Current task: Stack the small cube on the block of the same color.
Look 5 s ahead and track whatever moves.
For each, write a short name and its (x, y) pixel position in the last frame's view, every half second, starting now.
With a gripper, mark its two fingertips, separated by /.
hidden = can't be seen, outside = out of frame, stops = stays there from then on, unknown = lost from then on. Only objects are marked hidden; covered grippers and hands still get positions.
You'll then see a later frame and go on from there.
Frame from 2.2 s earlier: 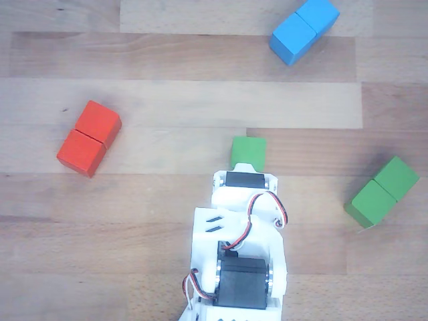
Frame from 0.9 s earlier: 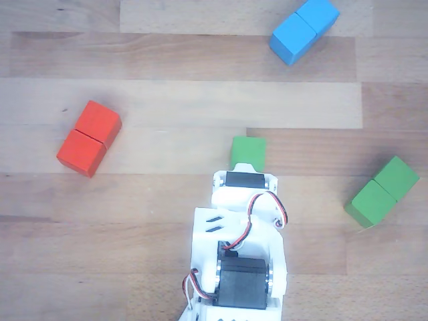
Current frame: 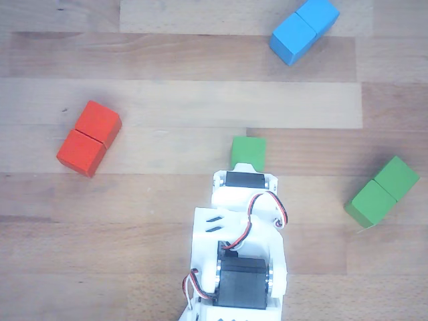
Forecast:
white robot gripper: (243, 193)/(243, 202) (244, 191)/(244, 201) (248, 163)/(248, 173) (253, 128)/(253, 139) (253, 151)/(252, 167) (253, 131)/(251, 170) (253, 123)/(251, 170) (253, 124)/(251, 173) (252, 127)/(250, 174) (251, 131)/(249, 175) (251, 138)/(249, 171)

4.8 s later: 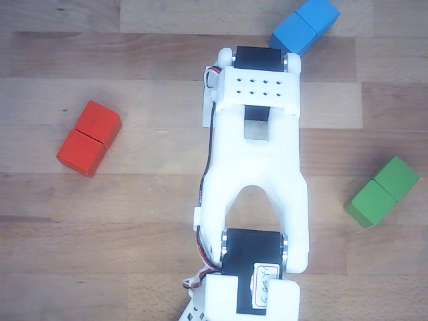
white robot gripper: (251, 139)/(249, 173) (253, 135)/(252, 168) (283, 124)/(278, 157) (370, 122)/(353, 153) (420, 158)/(393, 183) (412, 165)/(386, 190) (411, 165)/(385, 189) (415, 161)/(385, 190) (422, 149)/(382, 188) (366, 96)/(340, 151) (292, 73)/(282, 142)

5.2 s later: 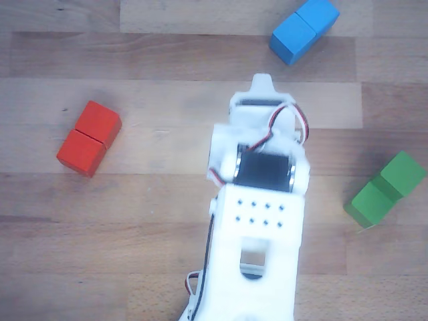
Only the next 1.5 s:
white robot gripper: (262, 74)/(256, 148) (246, 113)/(244, 182) (242, 146)/(241, 193) (242, 177)/(241, 200)

